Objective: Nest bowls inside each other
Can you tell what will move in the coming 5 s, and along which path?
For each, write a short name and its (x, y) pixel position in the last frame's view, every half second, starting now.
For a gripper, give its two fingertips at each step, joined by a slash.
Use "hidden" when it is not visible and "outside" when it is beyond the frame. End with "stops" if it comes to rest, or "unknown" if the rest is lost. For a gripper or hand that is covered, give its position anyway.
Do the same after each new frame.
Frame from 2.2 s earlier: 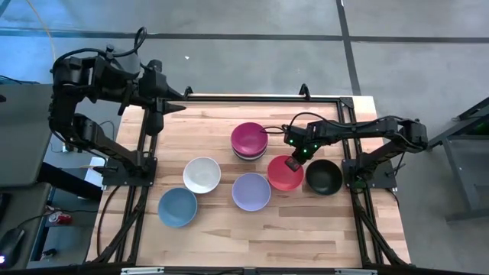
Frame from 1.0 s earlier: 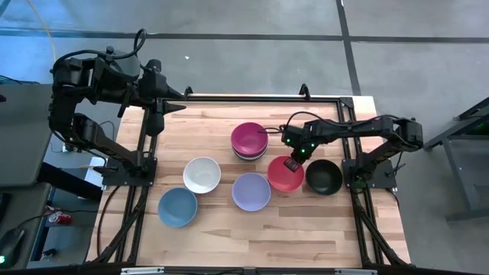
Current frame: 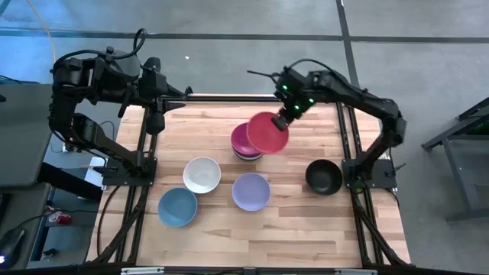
red bowl: (267, 133) (253, 129) (251, 132) (250, 135) stops
robot's left gripper: (184, 96)/(185, 104) (184, 96)/(185, 104) (184, 96)/(185, 105) (184, 96)/(185, 105) (184, 96)/(185, 105) (184, 96)/(185, 105) (186, 98)/(186, 106) (189, 128)/(189, 135) (195, 139)/(194, 145) (198, 148)/(198, 153) (200, 158)/(201, 163)
robot's right gripper: (279, 121)/(279, 121) (264, 117)/(264, 117) (264, 117)/(264, 117) (262, 125)/(262, 125) (263, 127)/(263, 127) (263, 127)/(264, 126) (263, 127)/(267, 123) (267, 112)/(269, 106) (273, 120)/(272, 112) (273, 124)/(271, 115) (274, 126)/(271, 117)

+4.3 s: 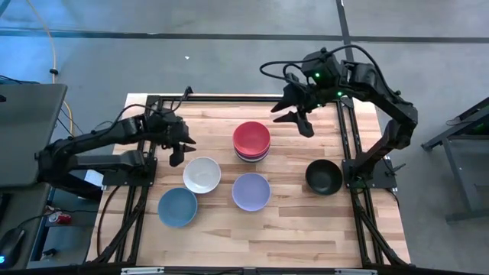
white bowl: (202, 175) (203, 176) (204, 176) (205, 175) (212, 158) (228, 136) (249, 128) (252, 132) (253, 137) stops
robot's left gripper: (196, 144)/(196, 150) (199, 157)/(200, 162) (202, 158)/(202, 162) (204, 158)/(204, 158) (211, 141)/(211, 141) (224, 115)/(224, 115) (249, 110)/(249, 110) (251, 116)/(251, 116) (251, 122)/(251, 122) (255, 117)/(256, 121) (241, 109)/(241, 116)
robot's right gripper: (274, 122)/(271, 113) (274, 125)/(271, 117) (276, 129)/(272, 120) (276, 129)/(273, 121) (278, 129)/(275, 120) (302, 126)/(298, 116) (308, 131)/(304, 122) (310, 133)/(305, 124) (311, 137)/(305, 128) (311, 137)/(306, 128) (313, 132)/(311, 124)

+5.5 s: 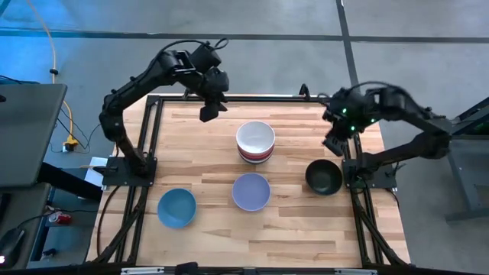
black bowl: (324, 177) (324, 177) (324, 177) (324, 177) (324, 177) (322, 176) (318, 171) (313, 166) (307, 152) (295, 133) (270, 130)
robot's left gripper: (226, 103)/(226, 110) (224, 105)/(223, 113) (225, 104)/(224, 112) (226, 104)/(225, 111) (225, 111)/(224, 119) (224, 111)/(223, 118) (224, 112)/(223, 119) (216, 109)/(215, 116) (205, 105)/(204, 113) (197, 106)/(196, 115) (186, 106)/(185, 115)
robot's right gripper: (322, 144)/(325, 139) (341, 160)/(344, 155) (333, 159)/(336, 155) (327, 161)/(331, 157) (323, 162)/(327, 157) (324, 164)/(326, 160) (326, 161)/(326, 161) (326, 155)/(327, 155) (323, 144)/(323, 144) (310, 121)/(310, 121) (276, 114)/(276, 114)

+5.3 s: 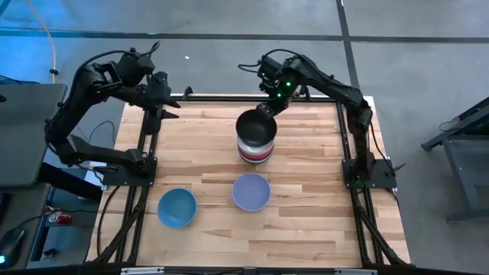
robot's left gripper: (180, 108)/(179, 117) (180, 104)/(180, 113) (181, 104)/(180, 113) (181, 104)/(180, 113) (181, 110)/(181, 119) (178, 148)/(178, 155) (179, 167)/(179, 173) (180, 181)/(179, 188) (181, 183)/(181, 190) (180, 186)/(179, 192) (182, 189)/(182, 190)
robot's right gripper: (270, 117)/(270, 117) (275, 124)/(275, 124) (273, 124)/(273, 124) (270, 125)/(272, 124) (274, 119)/(279, 115) (286, 115)/(286, 107) (296, 129)/(294, 119) stops

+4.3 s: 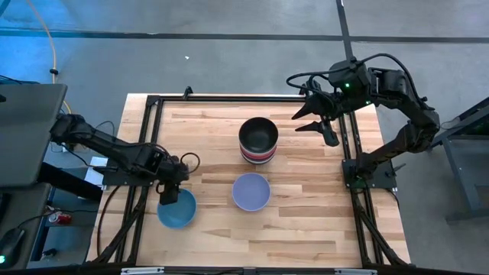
black bowl: (258, 135) (258, 135) (258, 135) (258, 135) (258, 135) (258, 135) (258, 135) (257, 135) (252, 135) stops
blue bowl: (177, 207) (180, 205) (189, 191) (211, 155) (237, 130) (251, 125) (256, 127) (257, 131) (251, 133) stops
robot's left gripper: (180, 186)/(179, 193) (180, 188)/(180, 189) (192, 177)/(192, 177) (208, 134)/(208, 134) (238, 109)/(238, 109) (252, 107)/(252, 107) (262, 109)/(262, 109) (256, 115)/(256, 115) (250, 117)/(250, 117) (248, 119)/(248, 119) (251, 114)/(251, 121)
robot's right gripper: (295, 130)/(292, 120) (294, 130)/(291, 120) (290, 131)/(287, 121) (286, 137)/(283, 128) (296, 147)/(291, 138) (310, 154)/(304, 144) (310, 153)/(305, 144) (311, 154)/(305, 144) (309, 154)/(304, 144) (306, 154)/(300, 145) (301, 155)/(296, 146)

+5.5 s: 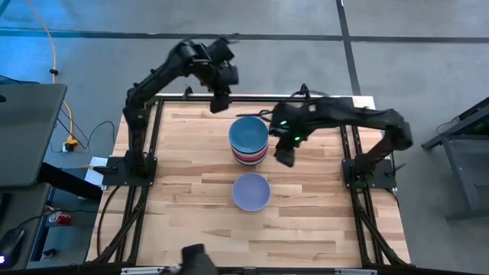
robot's left gripper: (231, 94)/(231, 103) (213, 77)/(215, 86) (209, 79)/(211, 87) (206, 78)/(208, 86) (195, 71)/(197, 80) (191, 75)/(192, 85) (192, 80)/(193, 90) (192, 84)/(193, 95) (187, 83)/(187, 93) stops
robot's right gripper: (274, 157)/(276, 150) (263, 170)/(268, 164) (264, 183)/(270, 178) (267, 188)/(273, 183) (266, 192)/(271, 188) (265, 199)/(272, 194) (264, 204)/(271, 199) (265, 194)/(272, 190) (263, 197)/(270, 193) (262, 192)/(269, 188) (263, 195)/(269, 192)

